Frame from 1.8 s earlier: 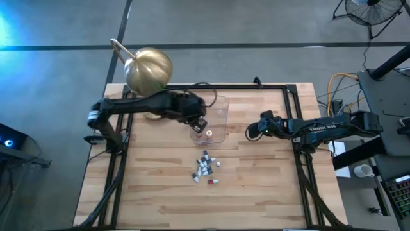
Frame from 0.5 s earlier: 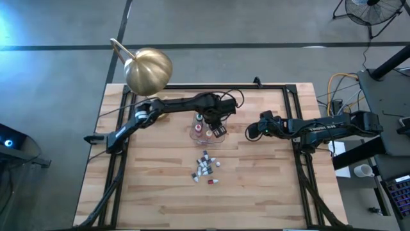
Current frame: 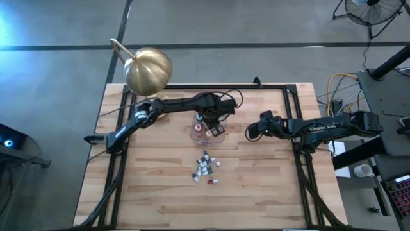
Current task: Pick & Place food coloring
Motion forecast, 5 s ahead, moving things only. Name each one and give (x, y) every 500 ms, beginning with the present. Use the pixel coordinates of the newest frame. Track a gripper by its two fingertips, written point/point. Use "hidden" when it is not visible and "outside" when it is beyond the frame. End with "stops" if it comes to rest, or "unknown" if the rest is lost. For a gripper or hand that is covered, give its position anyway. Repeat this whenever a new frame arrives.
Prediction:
robot's left gripper: (209, 120)/(211, 123) (207, 114)/(210, 119) (207, 109)/(210, 114) (199, 107)/(204, 112) (191, 123)/(196, 128) (175, 140)/(180, 144) (162, 144)/(166, 148) (156, 142)/(159, 146) stops
robot's right gripper: (252, 125)/(258, 123) (252, 125)/(258, 123) (252, 125)/(258, 123) (247, 129)/(253, 126) (240, 143)/(243, 136) (231, 152)/(233, 145) (222, 166)/(224, 158) (216, 168)/(218, 160) (216, 166)/(219, 159) (218, 164)/(219, 161) (222, 120)/(223, 119)

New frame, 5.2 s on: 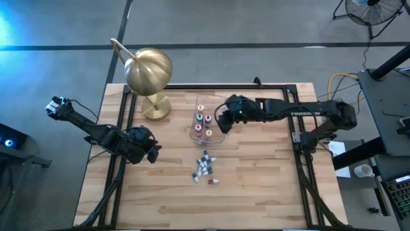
small green food coloring bottle: (195, 178) (195, 178) (195, 178) hidden hidden hidden hidden hidden hidden (218, 124) (218, 124)
robot's left gripper: (159, 143)/(162, 146) (160, 145)/(164, 149) (176, 159)/(176, 166) (189, 174)/(186, 181) (198, 174)/(195, 179) (196, 176)/(194, 180) (198, 170)/(197, 172) (212, 116)/(213, 118) (213, 96)/(218, 103) (198, 139)/(198, 148) (215, 167)/(214, 175)
robot's right gripper: (220, 117)/(222, 115) (224, 137)/(227, 128) (226, 161)/(229, 152) (235, 174)/(240, 167) (244, 172)/(249, 165) (247, 168)/(252, 161) (247, 153)/(253, 147) (252, 143)/(257, 136) (252, 140)/(258, 133) (253, 136)/(259, 130) (254, 140)/(260, 134)

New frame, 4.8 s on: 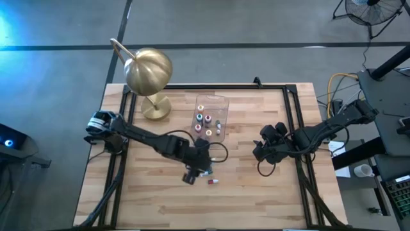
small red food coloring bottle: (213, 182) (213, 182) hidden hidden hidden hidden hidden (206, 108) stops
robot's left gripper: (208, 162)/(205, 170) (217, 176)/(216, 184) (215, 174)/(215, 182) (216, 175)/(216, 177) (221, 127)/(221, 130) (210, 91)/(214, 97) (205, 150)/(202, 157) (205, 171)/(201, 177) (203, 166)/(200, 171) (198, 168)/(196, 172) (202, 166)/(202, 169)

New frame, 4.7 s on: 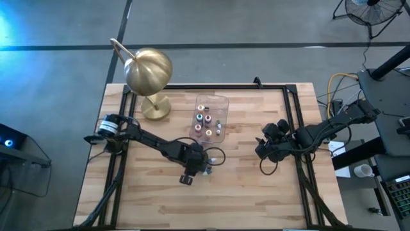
small blue food coloring bottle: (208, 173) (208, 173) (208, 173) (208, 173) hidden hidden hidden hidden hidden hidden (222, 121)
robot's left gripper: (198, 167)/(197, 171) (207, 158)/(207, 159) (211, 101)/(214, 105) (211, 136)/(211, 144) (212, 170)/(212, 177) (209, 165)/(210, 173) (207, 167)/(208, 174) (207, 168)/(207, 170) (219, 124)/(220, 126) (222, 101)/(225, 108) (212, 163)/(209, 170)

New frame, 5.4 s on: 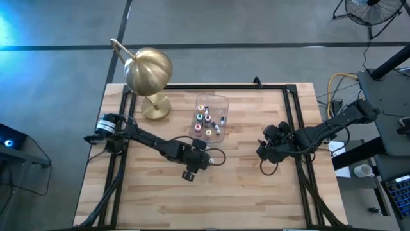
robot's left gripper: (203, 159)/(201, 165) (201, 160)/(200, 164) (209, 151)/(209, 152) (216, 86)/(219, 95) (217, 137)/(216, 146) (210, 164)/(207, 172) (212, 158)/(210, 165) (210, 160)/(210, 161) (220, 111)/(220, 115) (214, 110)/(216, 120) (181, 131)/(182, 141)
robot's right gripper: (258, 140)/(264, 134) (258, 140)/(264, 134) (258, 140)/(264, 134) (258, 139)/(264, 133) (258, 139)/(264, 133) (258, 139)/(264, 133) (258, 139)/(264, 133) (258, 139)/(264, 133) (257, 139)/(263, 134) (233, 153)/(236, 144) (215, 157)/(218, 149)

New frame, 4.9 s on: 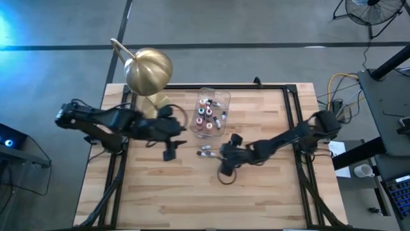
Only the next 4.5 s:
small dark food coloring bottle: (210, 154) hidden hidden hidden hidden (217, 115) stops
small maroon food coloring bottle: (201, 153) (201, 153) (199, 155) hidden hidden hidden hidden hidden (207, 175) hidden
robot's left gripper: (187, 130)/(188, 139) (167, 129)/(168, 138) (164, 125)/(165, 134) (165, 130)/(167, 138) (167, 135)/(168, 143) (166, 139)/(167, 148) (161, 142)/(161, 151) stops
robot's right gripper: (218, 157)/(221, 149) (207, 157)/(210, 150) (210, 157)/(211, 155) (211, 119)/(214, 117) (208, 150)/(211, 138) (196, 162)/(198, 152) (194, 161)/(197, 153) (201, 162)/(202, 160) (204, 152)/(205, 151) (205, 178)/(205, 168)

